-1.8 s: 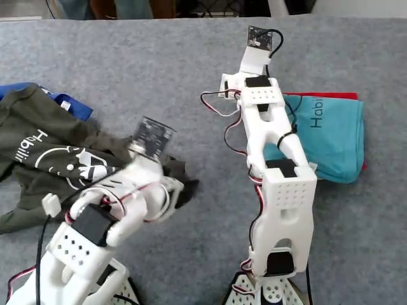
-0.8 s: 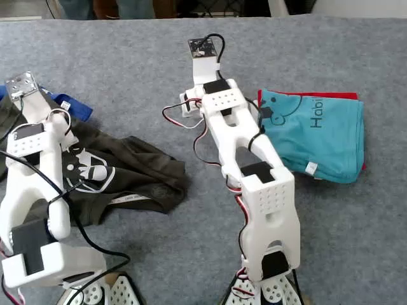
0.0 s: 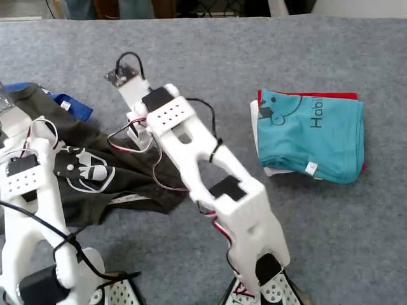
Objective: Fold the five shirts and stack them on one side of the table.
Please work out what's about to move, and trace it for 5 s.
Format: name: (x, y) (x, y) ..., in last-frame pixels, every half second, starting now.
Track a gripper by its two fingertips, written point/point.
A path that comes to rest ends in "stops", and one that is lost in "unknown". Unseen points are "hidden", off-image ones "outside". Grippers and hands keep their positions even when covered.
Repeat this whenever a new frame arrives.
dark olive printed shirt: (71, 161) (71, 161) (75, 159) (78, 157) (81, 156) (81, 156) (81, 156) (81, 157) (84, 164) (89, 171) (90, 172)
royal blue shirt: (32, 111) (32, 111) (32, 111) (32, 111) (32, 111) (32, 111) (32, 111) (29, 113) (14, 126) (6, 148) (6, 156)
right gripper: (137, 141)/(155, 130) (144, 149)/(156, 141) (157, 135)/(167, 129) (170, 121)/(177, 117) (179, 112)/(185, 111) (176, 122)/(187, 119) stops

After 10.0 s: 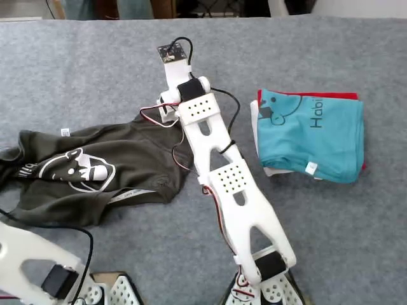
dark olive printed shirt: (86, 172) (86, 172) (86, 172) (86, 172) (80, 182) (73, 197) (65, 209) (60, 213) stops
left gripper: outside outside outside (38, 164)/(57, 151) (40, 188)/(49, 182) (30, 214)/(35, 211) (15, 236)/(20, 233) (8, 242)/(12, 239) stops
right gripper: (176, 122)/(187, 119) (176, 122)/(187, 119) (176, 122)/(187, 119) (176, 122)/(187, 119) (176, 122)/(187, 119) (174, 116)/(187, 112) (156, 129)/(171, 123) (131, 159)/(149, 151) (128, 163)/(150, 158) (123, 169)/(145, 165) (125, 167)/(146, 163)

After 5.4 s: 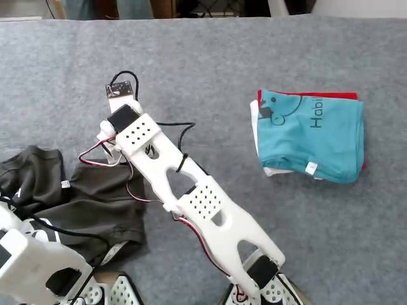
dark olive printed shirt: (60, 213) (60, 213) (60, 213) (80, 197) (92, 168) (92, 168) (91, 163) (87, 159) stops
left gripper: (5, 243)/(10, 239) (5, 243)/(10, 239) (5, 243)/(10, 239) (8, 187)/(32, 164) (1, 143)/(24, 113) (27, 156)/(46, 143) (26, 125)/(33, 121) (10, 111)/(15, 108) (3, 117)/(12, 106) (8, 128)/(21, 113) (29, 144)/(42, 133)
right gripper: (126, 165)/(146, 161) (127, 166)/(146, 163) (137, 162)/(142, 161) (163, 135)/(169, 133) (211, 94)/(216, 94) (211, 102)/(216, 102) (210, 100)/(215, 100) (207, 99)/(212, 99) stops

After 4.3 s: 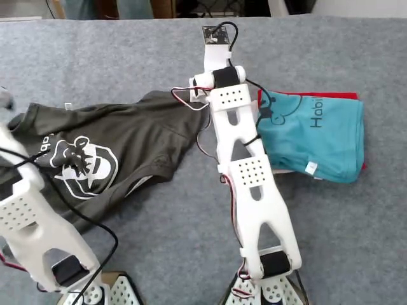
left gripper: (0, 122)/(13, 105) (21, 138)/(33, 125) (41, 154)/(54, 145) (31, 165)/(43, 157) (9, 146)/(22, 136) (7, 121)/(20, 109) (18, 117)/(33, 103) (22, 119)/(37, 105) (23, 121)/(36, 109) (23, 120)/(36, 108) (25, 117)/(38, 105)

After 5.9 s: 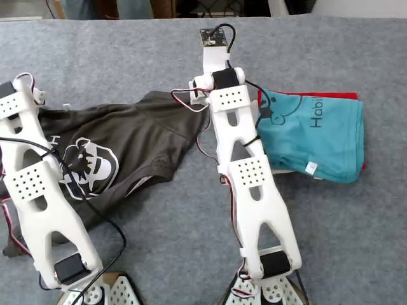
dark olive printed shirt: (88, 160) (88, 160) (88, 160) (87, 159) (86, 156) (87, 127) (88, 112) (111, 147) (158, 172) (137, 159) (116, 146)
left gripper: (35, 119)/(40, 115) (34, 119)/(39, 115) (35, 118)/(40, 113) (32, 109)/(36, 106) (20, 93)/(25, 90) (6, 69)/(11, 65) outside outside outside outside (5, 103)/(11, 100)
right gripper: (206, 102)/(212, 102) (206, 102)/(212, 102) (206, 102)/(212, 102) (206, 100)/(212, 100) (206, 97)/(212, 97) (200, 34)/(206, 33) (170, 2)/(180, 0) (186, 0)/(204, 0) (264, 1)/(282, 1) (203, 7)/(216, 5) (143, 13)/(150, 9)

